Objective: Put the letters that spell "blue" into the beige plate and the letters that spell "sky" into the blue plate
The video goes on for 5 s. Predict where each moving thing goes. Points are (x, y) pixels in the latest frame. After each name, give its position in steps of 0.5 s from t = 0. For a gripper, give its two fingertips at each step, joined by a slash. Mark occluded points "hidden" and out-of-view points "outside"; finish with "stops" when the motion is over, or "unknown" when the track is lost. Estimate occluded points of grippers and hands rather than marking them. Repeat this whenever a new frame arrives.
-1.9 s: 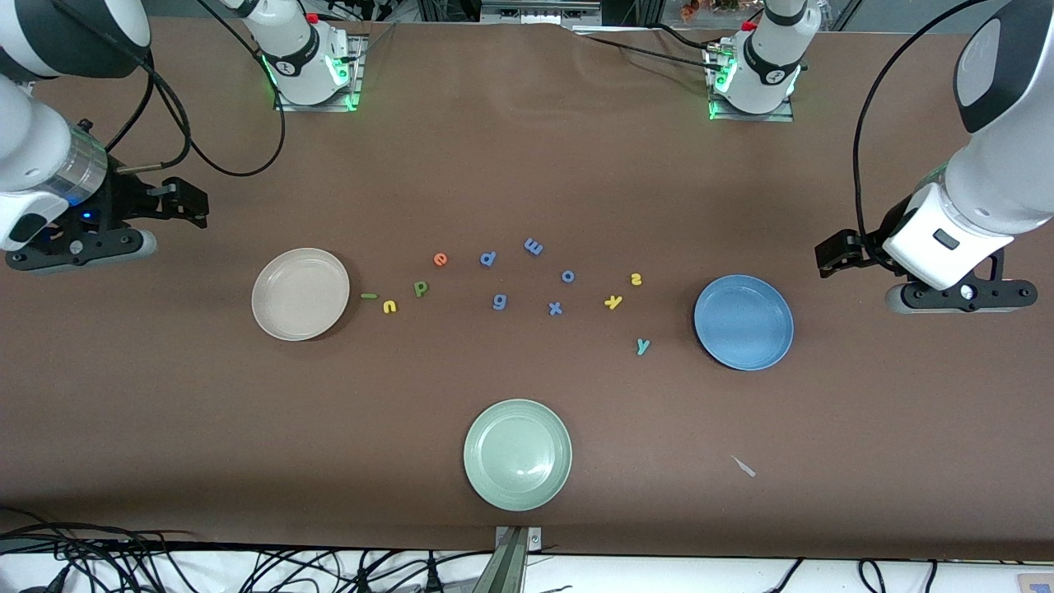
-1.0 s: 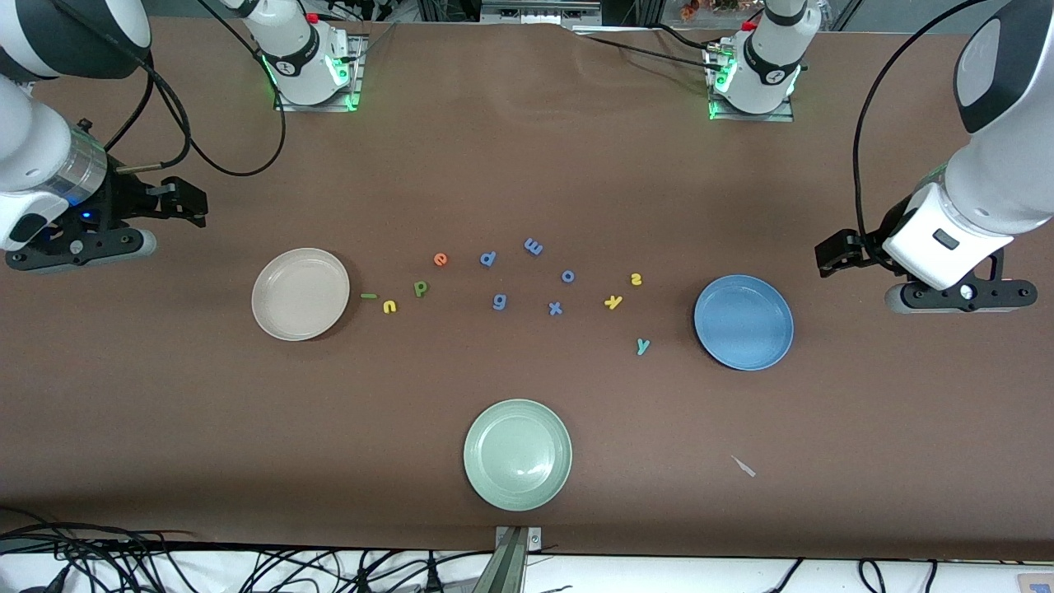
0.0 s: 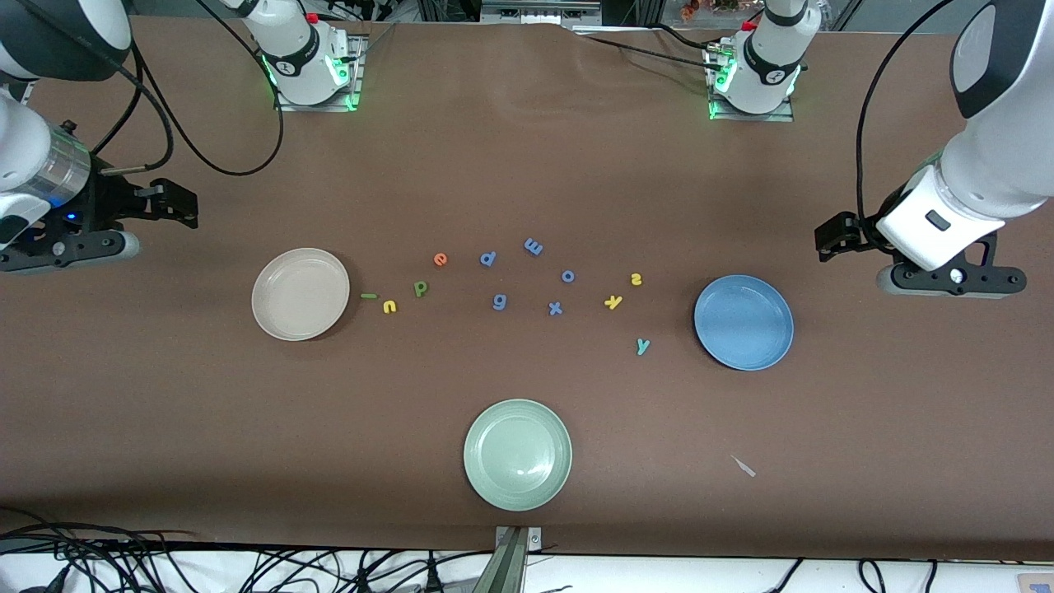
robot's right gripper: (126, 232)/(192, 222) (123, 231)/(188, 222) (130, 231)/(193, 222) (133, 231)/(197, 221) (134, 231)/(198, 221) (134, 231)/(198, 221) (134, 231)/(198, 221) (134, 231)/(198, 221) (134, 231)/(198, 221) (136, 232)/(199, 221) (170, 250)/(229, 238)

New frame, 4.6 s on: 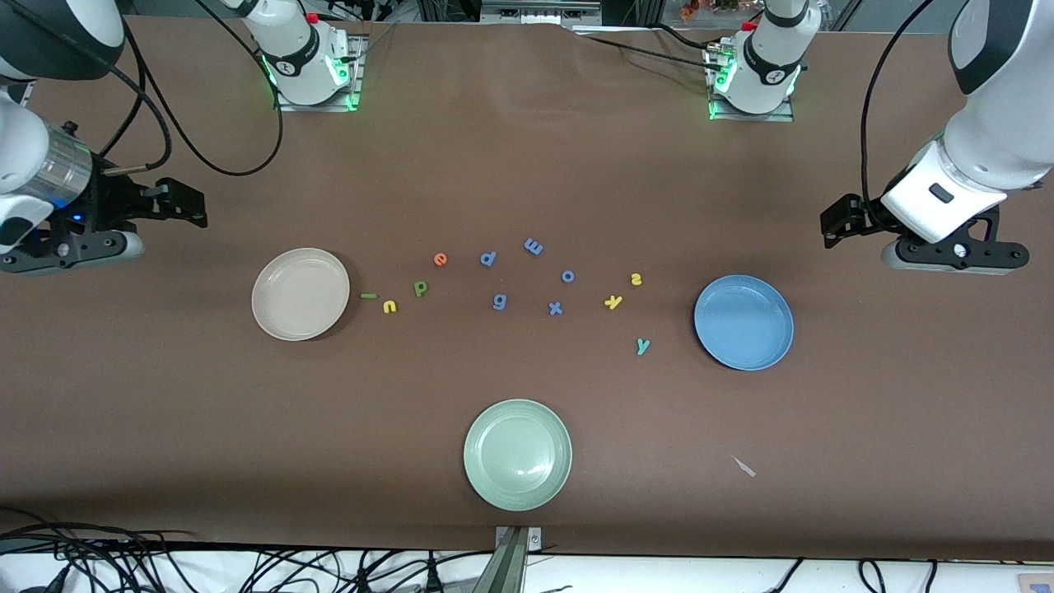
robot's right gripper: (140, 232)/(203, 221) (177, 254)/(234, 242) (259, 299)/(310, 284) (334, 326)/(379, 314) (350, 313)/(392, 303) (353, 306)/(393, 296) (358, 301)/(393, 292) (361, 301)/(388, 294) (365, 301)/(385, 296) (368, 300)/(382, 297) (362, 302)/(376, 298)

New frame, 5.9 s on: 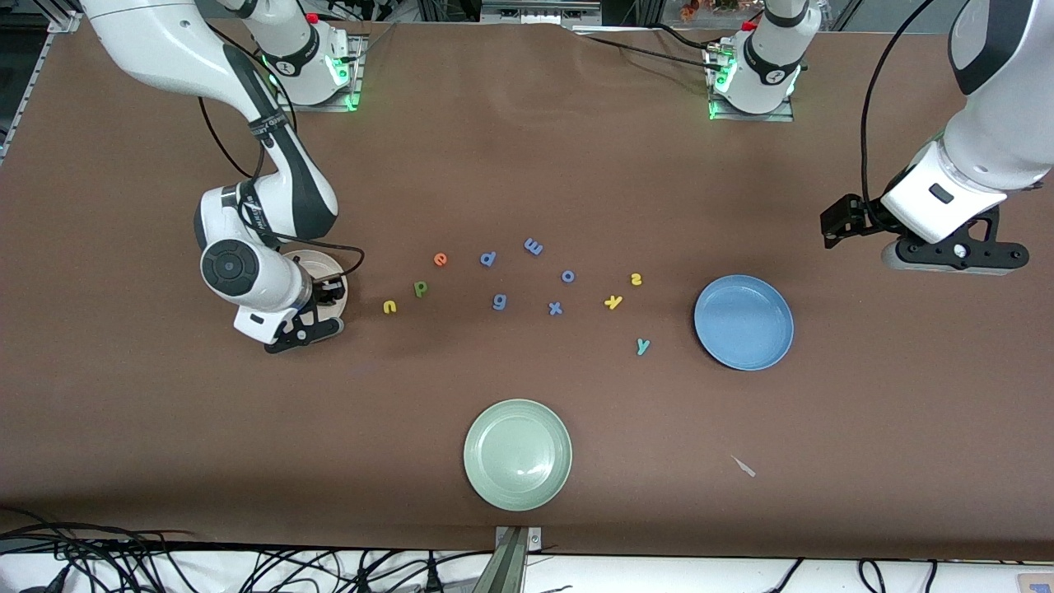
yellow letter u: (389, 306) (389, 306) (389, 306) hidden hidden hidden hidden (296, 306) hidden hidden (298, 303)
robot's right gripper: (313, 306)/(331, 300) (322, 302)/(353, 295) (375, 300)/(406, 296) (379, 305)/(408, 302) (386, 307)/(405, 305) (370, 307)/(382, 305) (284, 309)/(298, 304) (315, 298)/(334, 293) (390, 284)/(410, 284) (405, 291)/(425, 291) (411, 285)/(430, 285)

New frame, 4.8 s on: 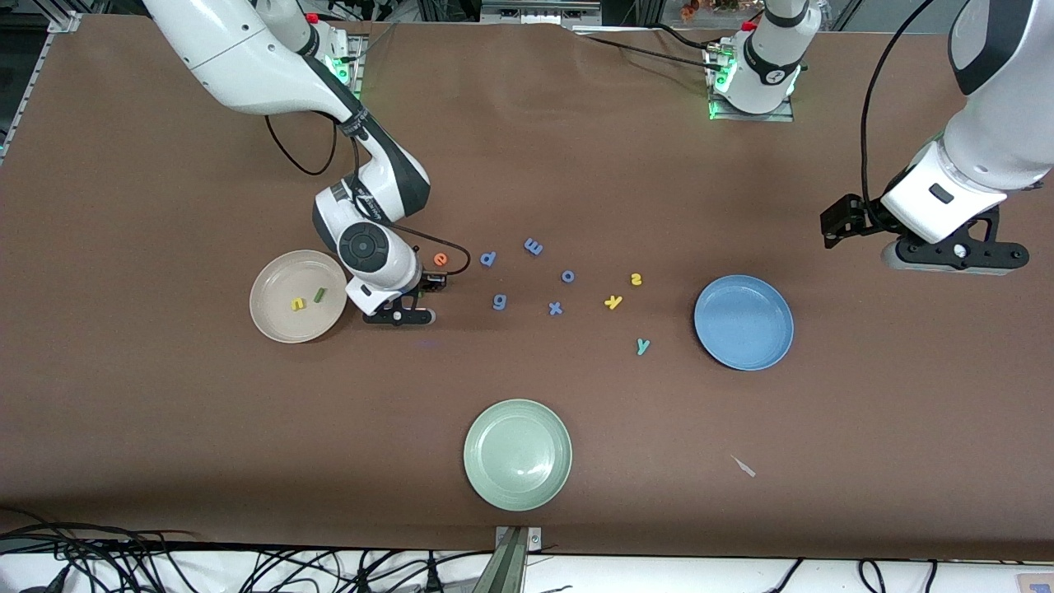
robot's left gripper: (829, 241)/(896, 245) (829, 241)/(896, 245) (829, 241)/(896, 245) (825, 240)/(891, 244) (806, 237)/(872, 244) (815, 229)/(882, 236) (830, 234)/(899, 239) (802, 230)/(869, 239) (779, 240)/(845, 252) (775, 249)/(840, 261) (777, 257)/(843, 269)
robot's right gripper: (411, 287)/(430, 288) (414, 286)/(428, 286) (376, 295)/(389, 293) (287, 291)/(303, 286) (317, 281)/(345, 277) (405, 266)/(431, 271) (423, 264)/(448, 271) (422, 258)/(447, 266) (430, 259)/(447, 264) (422, 261)/(435, 263) (332, 280)/(346, 278)

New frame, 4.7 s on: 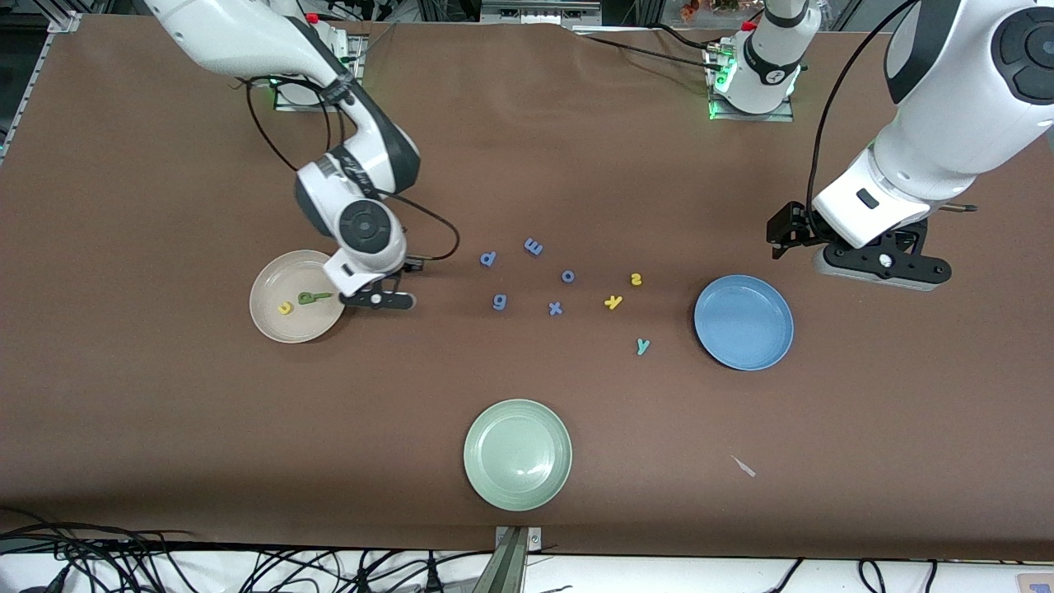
robot's left gripper: (777, 252)/(842, 263) (776, 261)/(841, 273) (775, 262)/(840, 273) (774, 262)/(840, 273) (774, 262)/(840, 274) (775, 262)/(841, 274) (776, 262)/(841, 274) (777, 262)/(842, 274) (777, 263)/(842, 274) (770, 263)/(835, 275) (673, 272)/(726, 286)
robot's right gripper: (381, 268)/(394, 270) (301, 286)/(319, 282) (284, 285)/(334, 278) (205, 233)/(269, 227) (141, 197)/(207, 191) (145, 195)/(210, 189) (134, 193)/(201, 187) (130, 192)/(197, 186) stops

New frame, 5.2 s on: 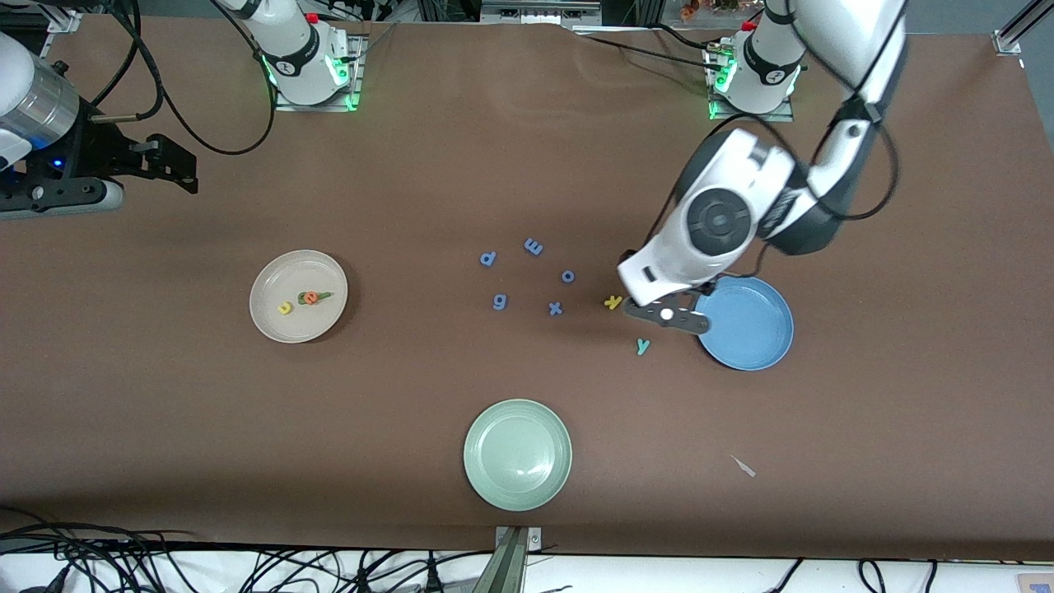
teal letter y: (642, 346) hidden hidden hidden hidden hidden hidden hidden (728, 333) stops
robot's left gripper: (631, 275)/(680, 288) (616, 309)/(660, 325) (618, 327)/(659, 345) (626, 333)/(662, 349) (638, 337)/(651, 343) (650, 343)/(661, 349) (719, 321)/(730, 327) (704, 306)/(736, 329) (629, 284)/(666, 313) (598, 289)/(630, 316) (595, 284)/(627, 309)

